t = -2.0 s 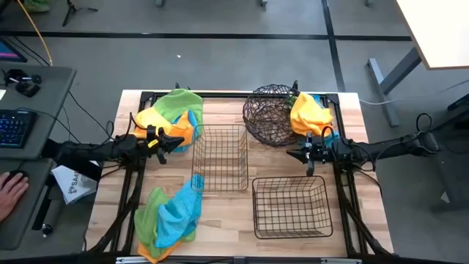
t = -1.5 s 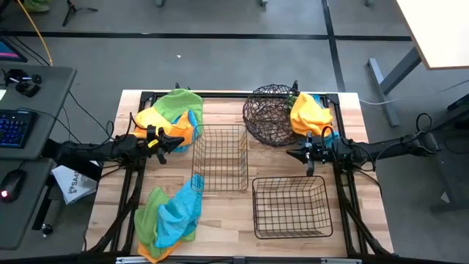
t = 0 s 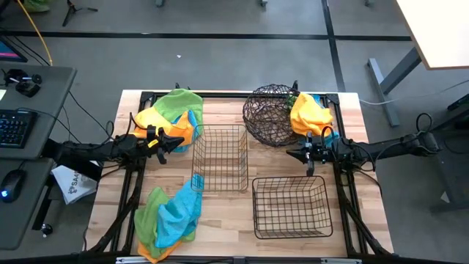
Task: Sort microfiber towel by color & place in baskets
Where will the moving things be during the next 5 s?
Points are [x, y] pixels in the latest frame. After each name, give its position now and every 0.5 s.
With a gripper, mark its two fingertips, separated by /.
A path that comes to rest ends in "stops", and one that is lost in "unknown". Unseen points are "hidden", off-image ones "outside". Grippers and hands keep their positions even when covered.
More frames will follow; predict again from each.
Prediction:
orange microfiber towel: [162, 127] [162, 127] [162, 127] [162, 127] [162, 127] [162, 127] [162, 127] [162, 127] [162, 127] [163, 128] [170, 116]
robot's left gripper: [184, 140]/[184, 140] [184, 140]/[184, 140] [184, 140]/[184, 140] [184, 139]/[184, 139] [175, 122]/[175, 122] [169, 108]/[174, 113] [164, 124]/[172, 130] [169, 122]/[175, 128] [172, 124]/[179, 129] [172, 127]/[178, 133] [172, 130]/[172, 130]

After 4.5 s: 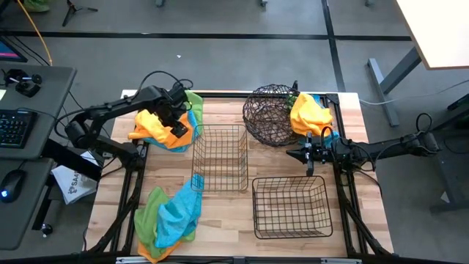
orange microfiber towel: [163, 128] [170, 116] [185, 109] [218, 130] [222, 160] [222, 162] [218, 169] [224, 168] stops
robot's left gripper: [172, 127]/[178, 133] [172, 130]/[172, 130] [183, 89]/[183, 89] [203, 125]/[203, 125] [223, 148]/[223, 148] [218, 151]/[218, 159] [207, 157]/[208, 165] [212, 155]/[212, 165] [201, 115]/[204, 126] [194, 125]/[195, 135] [190, 124]/[192, 133]
robot's right gripper: [286, 152]/[286, 152] [286, 152]/[286, 152] [286, 152]/[286, 152] [286, 152]/[286, 152] [286, 152]/[286, 152] [286, 152]/[286, 152] [287, 146]/[287, 146] [310, 120]/[310, 120] [304, 107]/[312, 104] [295, 124]/[308, 120] [298, 124]/[304, 120]

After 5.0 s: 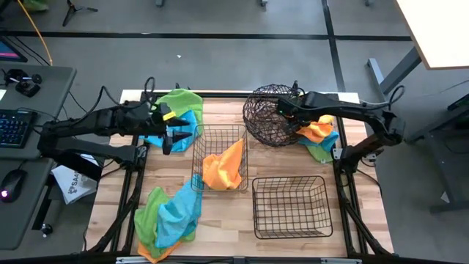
orange microfiber towel: [312, 120] [282, 89] [227, 158] [226, 157] [225, 157] [224, 164] [223, 169] stops
robot's left gripper: [190, 124]/[192, 133] [175, 87]/[176, 96] [169, 79]/[169, 88] [170, 80]/[169, 89] [171, 81]/[171, 91] [176, 84]/[176, 93] [182, 91]/[183, 100] [206, 162]/[205, 168] [181, 223]/[184, 229] outside [169, 241]/[172, 249]
robot's right gripper: [298, 124]/[304, 120] [293, 82]/[294, 82] [237, 140]/[237, 139] [222, 153]/[222, 151] [229, 148]/[228, 134] [229, 163]/[226, 154] [236, 165]/[238, 157] [254, 132]/[256, 123] [273, 141]/[275, 130] [277, 155]/[279, 142] [275, 148]/[279, 137]

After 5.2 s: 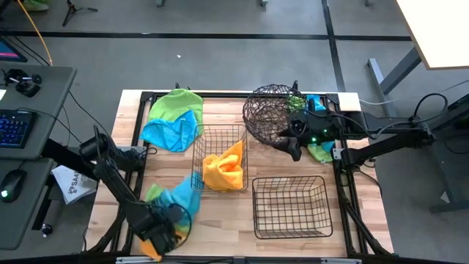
orange microfiber towel: [160, 240] [166, 224] [167, 224] [169, 224] [175, 224] [184, 225] [193, 226] [204, 188] [215, 141] [220, 150] [224, 158]
blue microfiber towel: [180, 201] [172, 179] [172, 180] [173, 181] [174, 182] [175, 183] [176, 184] [177, 188] [178, 192] stops
green microfiber towel: [159, 211] [152, 191] [152, 191] [152, 192] [154, 197] [159, 204] [163, 211] [175, 217] [189, 223] stops
robot's left gripper: [166, 218]/[170, 226] [155, 183]/[160, 191] [165, 231]/[167, 241] [169, 227]/[168, 238] [164, 227]/[161, 240] [166, 220]/[163, 233] [184, 227]/[184, 228] [193, 190]/[193, 190] [212, 139]/[212, 139] [220, 152]/[221, 153] [214, 152]/[217, 162]
robot's right gripper: [273, 146]/[278, 135] [271, 142]/[276, 132] [271, 142]/[276, 132] [273, 143]/[278, 133] [269, 148]/[276, 137] [265, 160]/[271, 148] [271, 157]/[276, 144] [274, 152]/[279, 140] [273, 148]/[277, 135] [287, 139]/[289, 127] [292, 141]/[292, 128]

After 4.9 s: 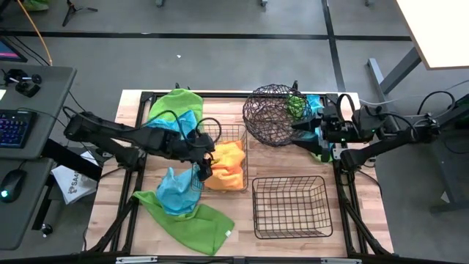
blue microfiber towel: [178, 192] [178, 192] [179, 192] [177, 183] [169, 160] [234, 120] [281, 98] [284, 107] [270, 125] stops
robot's left gripper: [215, 151]/[218, 160] [175, 166]/[179, 176] [168, 182]/[171, 192] [172, 183]/[174, 190] [170, 138]/[170, 138] [229, 69]/[229, 69] [284, 71]/[284, 71] [287, 90]/[288, 93] [274, 96]/[277, 105] [203, 94]/[208, 99] [171, 139]/[177, 143]
robot's right gripper: [293, 141]/[292, 127] [289, 145]/[290, 133] [276, 152]/[279, 142] [273, 146]/[276, 140] [279, 142]/[281, 133] [307, 114]/[310, 101] [311, 112]/[314, 98] [307, 111]/[310, 98] [307, 101]/[315, 90] [302, 94]/[312, 85] [295, 92]/[305, 83]

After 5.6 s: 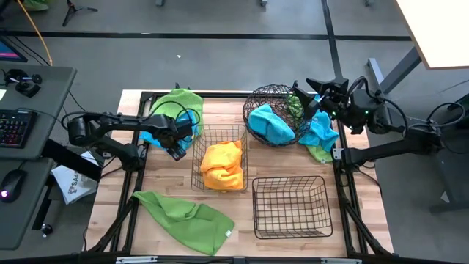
blue microfiber towel: [171, 133] [191, 110] [211, 87] [284, 82] [290, 113] [278, 117] stops
blue microfiber towel: [318, 126] [318, 126] [318, 126] [318, 126] [318, 126] [318, 126] [318, 126] [318, 126] [322, 117] [325, 108] [328, 102]
robot's left gripper: [169, 145]/[172, 149] [176, 128]/[176, 128] [206, 61]/[206, 61] [275, 50]/[275, 50] [279, 90]/[280, 92] [250, 95]/[253, 103] [224, 79]/[227, 86] [208, 83]/[211, 89] [192, 77]/[195, 84] [176, 68]/[180, 74] [175, 63]/[180, 69]
robot's right gripper: [295, 88]/[306, 80] [296, 87]/[307, 79] [299, 84]/[309, 75] [320, 73]/[329, 64] [323, 73]/[331, 64] [314, 89]/[326, 84] [323, 117]/[337, 120] [322, 107]/[334, 113] [318, 115]/[331, 119] [324, 114]/[325, 114] [348, 56]/[348, 56]

